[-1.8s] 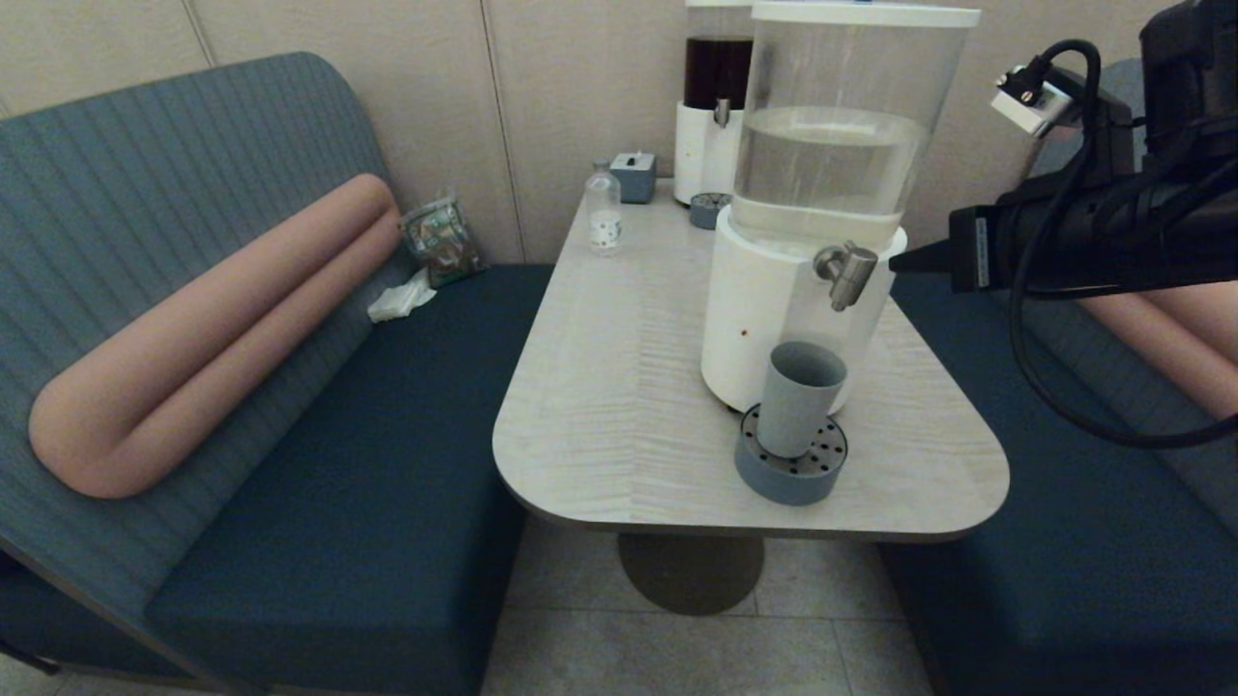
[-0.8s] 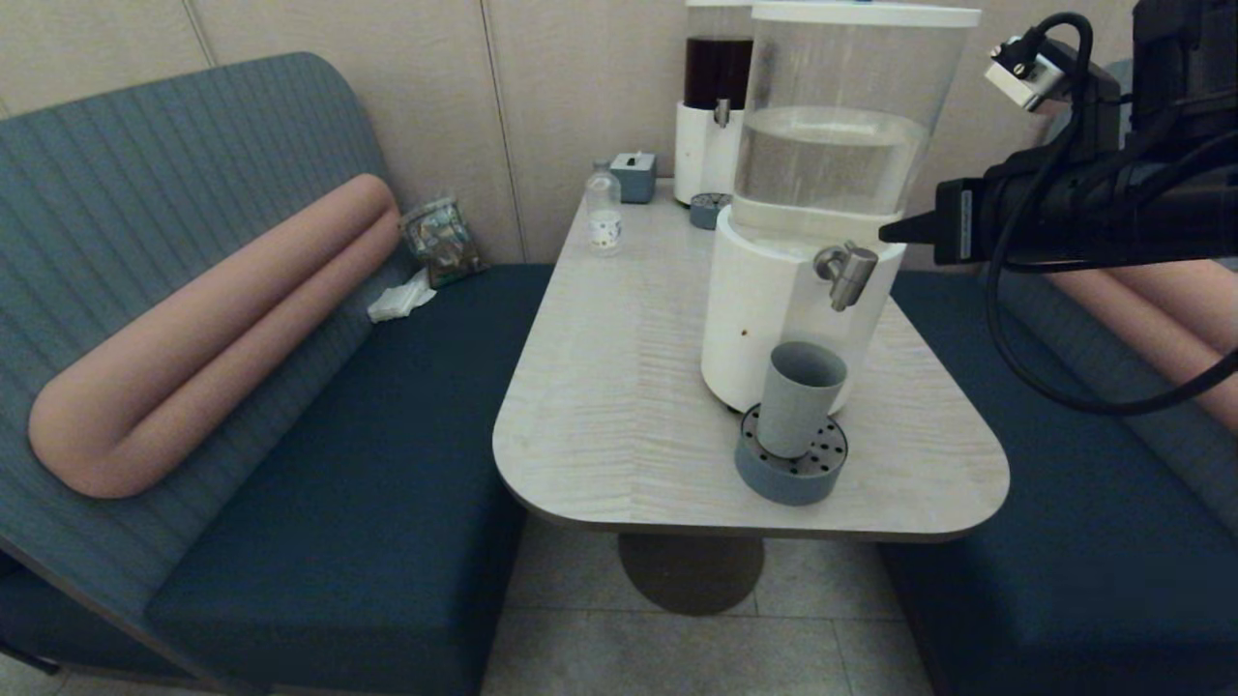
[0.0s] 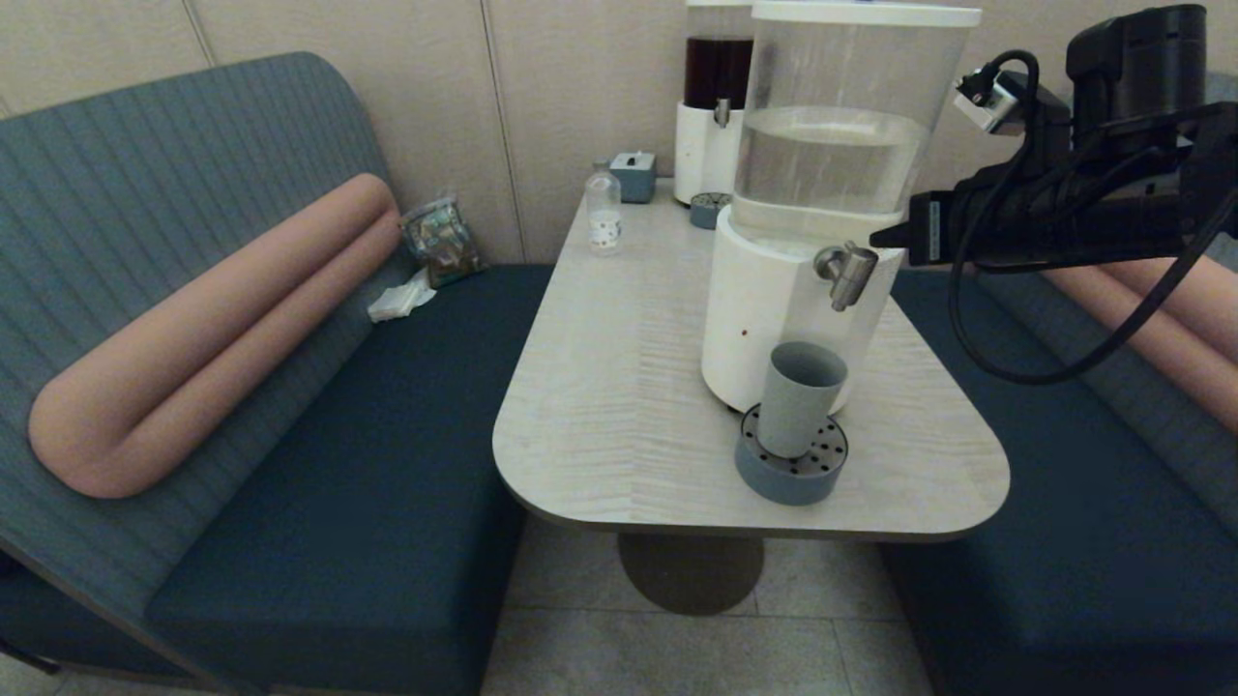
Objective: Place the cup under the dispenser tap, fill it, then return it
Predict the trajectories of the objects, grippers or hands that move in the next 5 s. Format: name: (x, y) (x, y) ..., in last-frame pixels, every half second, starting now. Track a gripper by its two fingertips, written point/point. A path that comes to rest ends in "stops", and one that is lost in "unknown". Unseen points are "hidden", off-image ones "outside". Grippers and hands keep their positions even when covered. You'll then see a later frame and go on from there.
robot's right gripper: (875, 231)/(876, 231) (872, 227)/(874, 227) (869, 217)/(871, 217) (862, 224)/(863, 224) (859, 227)/(860, 227) (852, 228)/(854, 228) (851, 226)/(852, 226) (850, 225)/(851, 225) (840, 226)/(842, 226) (833, 231)/(835, 231) (828, 226)/(830, 226)

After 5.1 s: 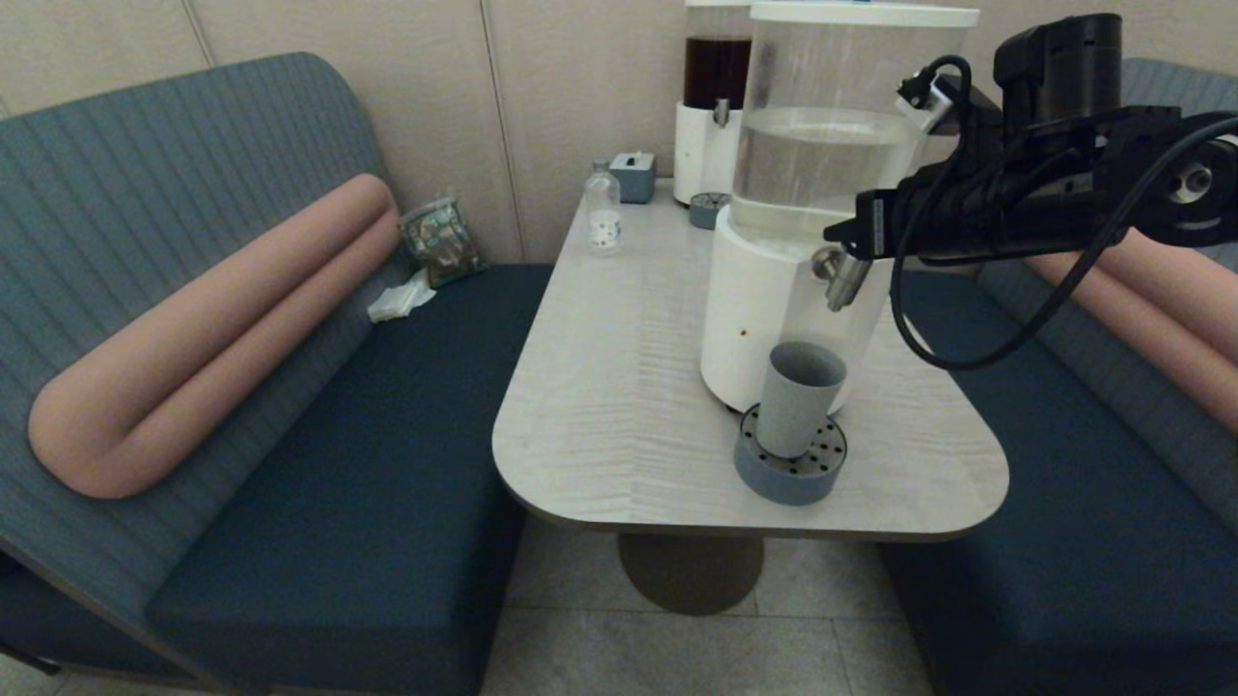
robot's right gripper: (824, 228)/(826, 228) (826, 218)/(828, 218) (850, 196)/(852, 196) (871, 195)/(873, 195) (864, 216)/(866, 216) (855, 224)/(857, 224) (855, 221)/(856, 220) (855, 221)/(857, 221) (850, 224)/(851, 223) (841, 228)/(843, 228) (833, 229)/(835, 229)

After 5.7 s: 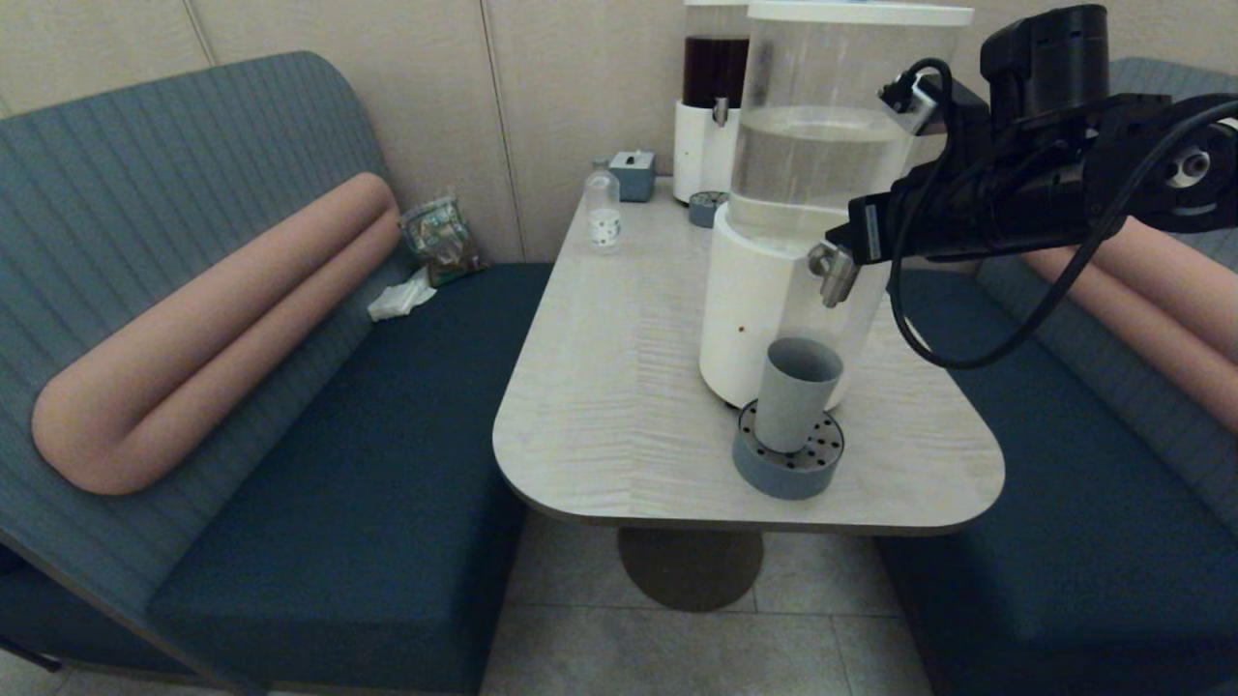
robot's right gripper: (820, 232)/(822, 231) (815, 232)/(816, 232) (819, 223)/(820, 223) (848, 187)/(850, 187) (885, 218)/(887, 218) (891, 226)/(893, 225) (854, 239)/(856, 238) (833, 251)/(835, 250) (828, 243)/(830, 242) (823, 245)/(825, 245) (815, 243)/(816, 242)

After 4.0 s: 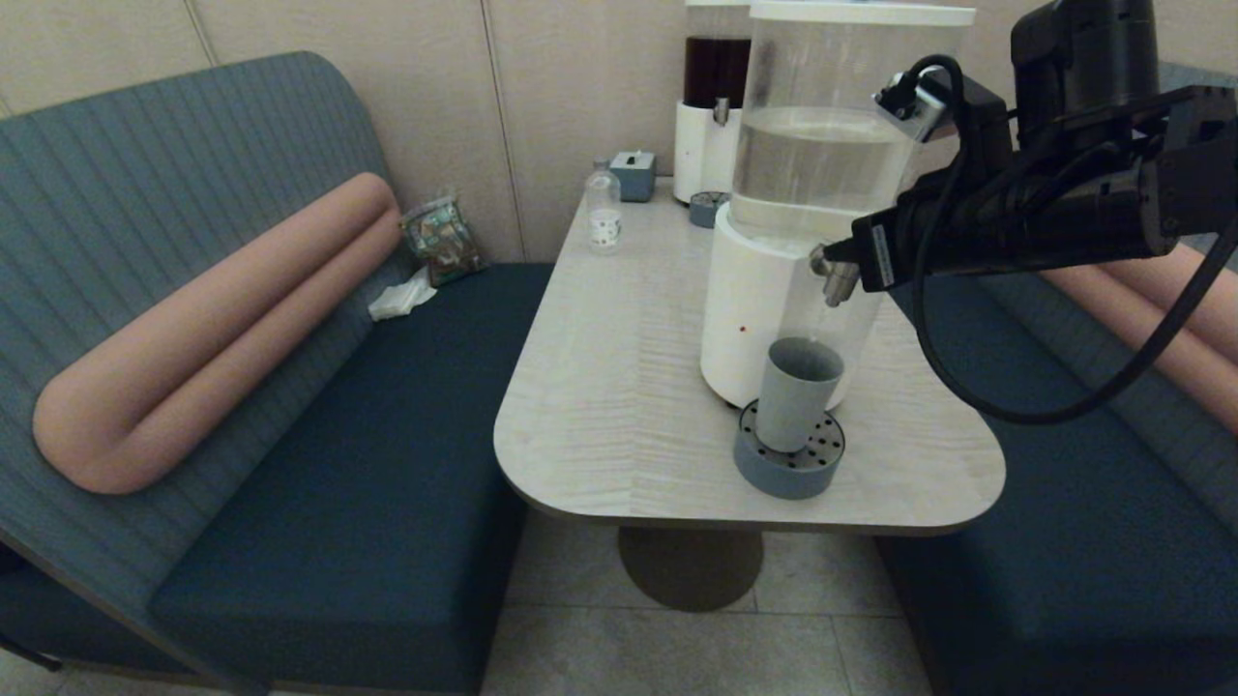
robot's right gripper: (828, 243)/(830, 242) (823, 245)/(825, 245) (815, 243)/(816, 242) (816, 237)/(818, 236) (817, 237)/(819, 237) (821, 238)/(823, 237) (826, 236)/(827, 235) (841, 234)/(843, 234) (849, 222)/(851, 222) (913, 135)/(915, 135) outside

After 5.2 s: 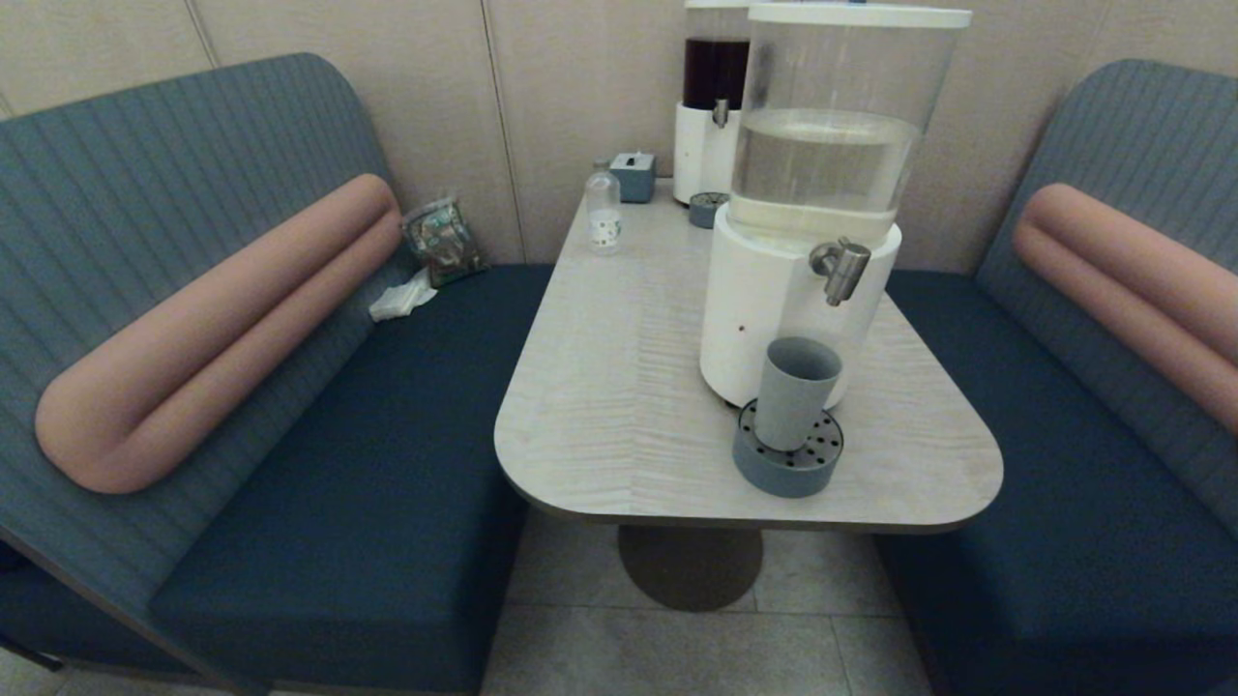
robot's left gripper: outside outside outside outside outside outside outside outside outside (297, 351)/(299, 352) (494, 399)/(495, 400)

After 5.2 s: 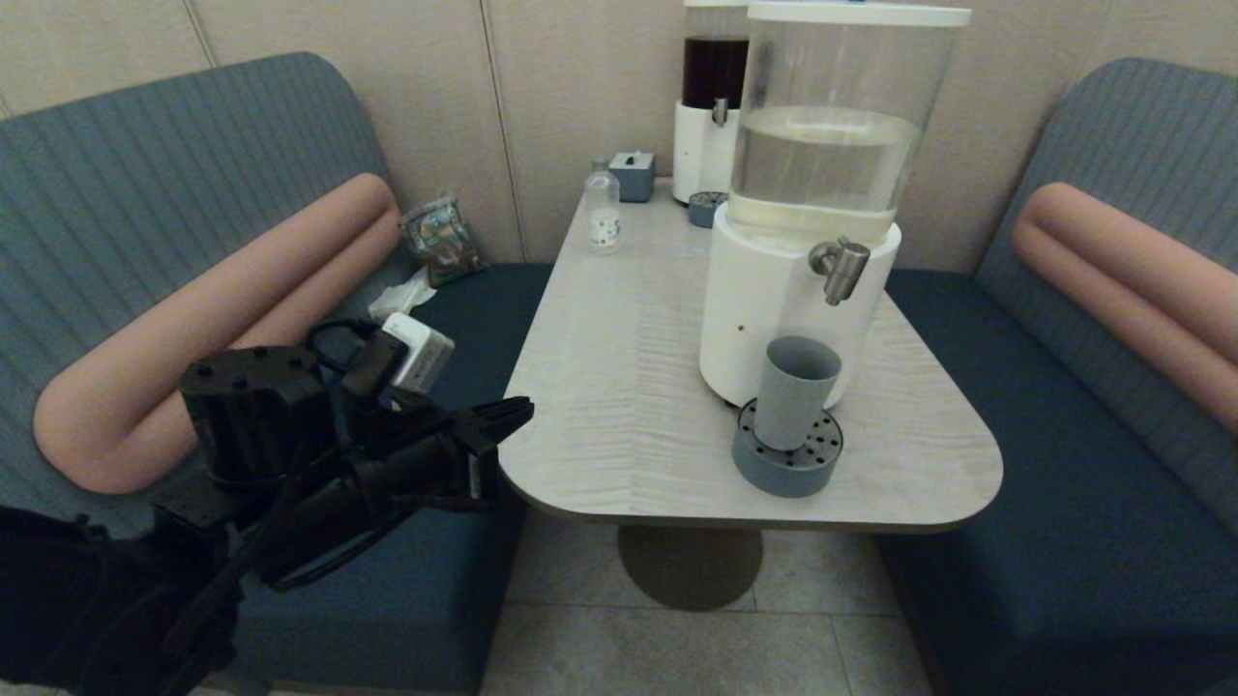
robot's left gripper: (529, 403)/(530, 404) (576, 406)/(577, 406) (606, 431)/(607, 431) (641, 460)/(643, 461) (627, 432)/(656, 449) (636, 417)/(709, 462) (672, 433)/(761, 500) (705, 449)/(804, 528) (725, 437)/(827, 516) (738, 426)/(839, 497) (747, 417)/(848, 482)

